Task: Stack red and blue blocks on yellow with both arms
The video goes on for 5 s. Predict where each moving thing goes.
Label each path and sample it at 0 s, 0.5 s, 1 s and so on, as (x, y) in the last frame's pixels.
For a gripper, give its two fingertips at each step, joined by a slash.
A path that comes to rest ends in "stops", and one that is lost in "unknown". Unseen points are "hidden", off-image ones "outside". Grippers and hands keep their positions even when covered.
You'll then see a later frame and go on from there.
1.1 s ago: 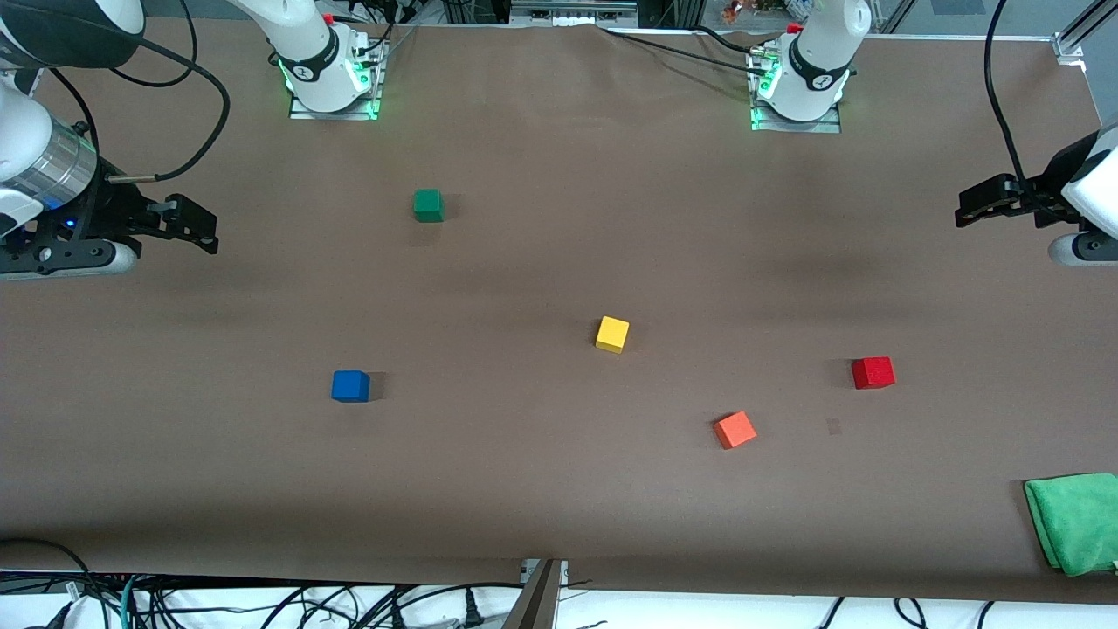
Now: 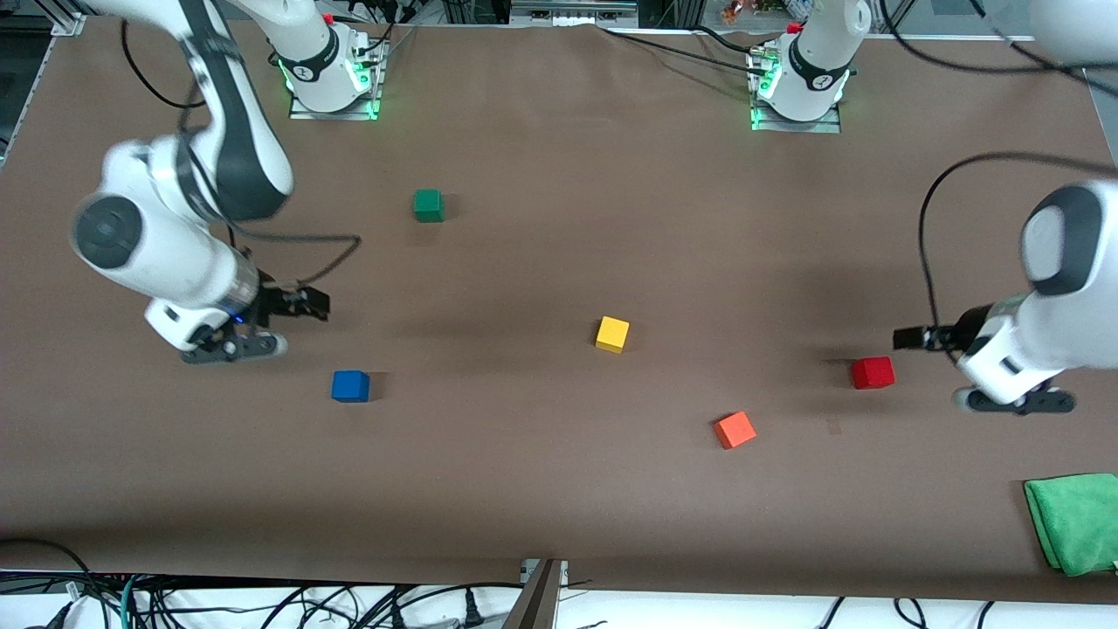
blue block: (351, 386) (351, 386) (351, 386) (351, 386) (343, 359) (348, 322) (379, 321) (380, 325) (382, 325) (408, 321) (450, 313)
red block: (872, 372) (872, 372) (870, 372) (866, 372) (842, 370) hidden (617, 313) (615, 322) stops
robot's left gripper: (896, 342)/(954, 343) (856, 375)/(904, 374) (855, 377)/(901, 375) (856, 373)/(882, 372) (774, 357)/(804, 360) (621, 295)/(649, 306) (601, 306)/(628, 317) (600, 309)/(625, 321) (601, 320)/(627, 331) (601, 321)/(627, 333) (608, 327)/(658, 343)
robot's right gripper: (267, 322)/(321, 316) (317, 369)/(363, 364) (329, 384)/(367, 380) (337, 390)/(363, 388) (319, 363)/(348, 360) (340, 316)/(374, 314) (361, 323)/(395, 323) (363, 324)/(397, 324) (365, 324)/(399, 324) (366, 324)/(400, 325) (383, 320)/(417, 323)

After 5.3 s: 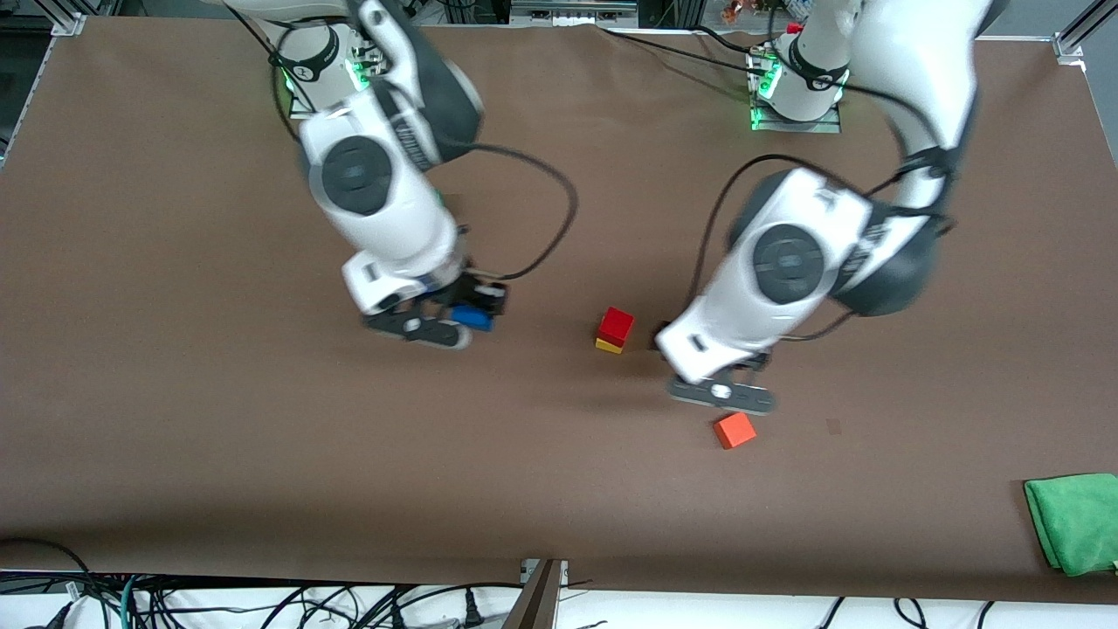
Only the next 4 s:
blue block: (473, 309) (525, 312) (576, 316) (617, 318) stops
robot's left gripper: (665, 353)/(723, 364) (832, 351)/(900, 359) (956, 270)/(1025, 269) (953, 245)/(1021, 242) stops
robot's right gripper: (455, 308)/(487, 315) (568, 310)/(597, 320) (607, 303)/(634, 313) (602, 313)/(629, 322) (598, 315)/(635, 328) (562, 316)/(612, 335) (395, 338)/(451, 359) (271, 268)/(332, 277) (185, 242)/(247, 244)

